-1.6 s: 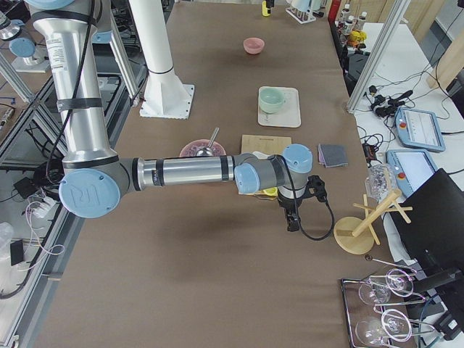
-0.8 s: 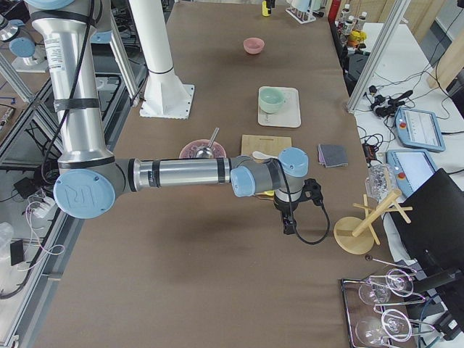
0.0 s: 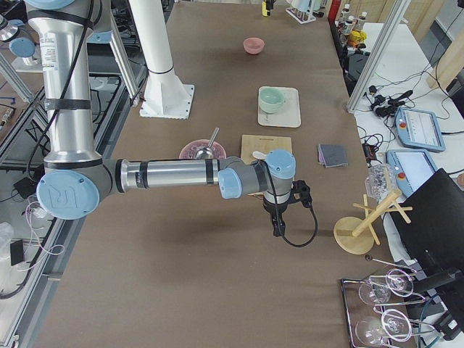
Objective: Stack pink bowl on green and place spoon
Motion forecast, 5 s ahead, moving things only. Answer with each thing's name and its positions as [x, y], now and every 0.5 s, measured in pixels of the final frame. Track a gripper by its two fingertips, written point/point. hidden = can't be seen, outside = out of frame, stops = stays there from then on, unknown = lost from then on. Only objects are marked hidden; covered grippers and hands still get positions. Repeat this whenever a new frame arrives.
left gripper: [268, 15]/[268, 13] [269, 16]/[269, 13] [270, 16]/[270, 14] [271, 14]/[271, 12] [271, 12]/[271, 10] [272, 10]/[272, 8] [271, 11]/[271, 8] [268, 17]/[268, 14] [262, 28]/[262, 26] [256, 40]/[256, 37] [254, 50]/[255, 47]
right gripper: [276, 236]/[283, 235] [276, 235]/[283, 234] [276, 234]/[283, 232] [276, 233]/[284, 232] [276, 233]/[284, 232] [276, 233]/[284, 231] [277, 231]/[285, 230] [278, 223]/[286, 222] [280, 209]/[286, 207] [281, 194]/[287, 192] [281, 181]/[285, 178]

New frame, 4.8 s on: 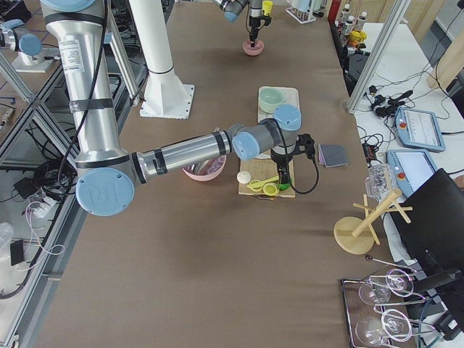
small pink bowl: [253, 47] [258, 54] [263, 61] [268, 68] [269, 77] [271, 85] [272, 93] [272, 93] hidden hidden hidden
left gripper: [252, 47]/[253, 44] [257, 54]/[258, 51] [263, 60]/[263, 58] [267, 66]/[267, 64] [269, 73]/[269, 71] [270, 80]/[270, 78] [272, 87]/[272, 85] [273, 87]/[273, 84] [273, 76]/[273, 73] [274, 64]/[274, 61] [274, 52]/[274, 48]
right gripper: [282, 185]/[287, 183] [278, 174]/[282, 171] [275, 163]/[278, 160] [272, 155]/[274, 151] [272, 157]/[274, 154] [272, 159]/[274, 157] [273, 162]/[274, 159] [275, 159]/[276, 157] [278, 139]/[279, 137] [281, 127]/[283, 126] [283, 149]/[286, 147]

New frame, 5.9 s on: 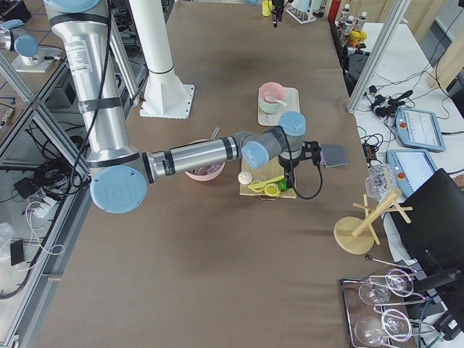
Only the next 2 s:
left gripper: [276, 28]/[276, 25] [273, 24]/[273, 21] [271, 20]/[271, 17] [269, 17]/[269, 15] [268, 17]/[268, 15]
right gripper: [288, 189]/[293, 186] [287, 204]/[292, 202] [285, 220]/[291, 218] [284, 232]/[291, 231] [286, 231]/[293, 229]

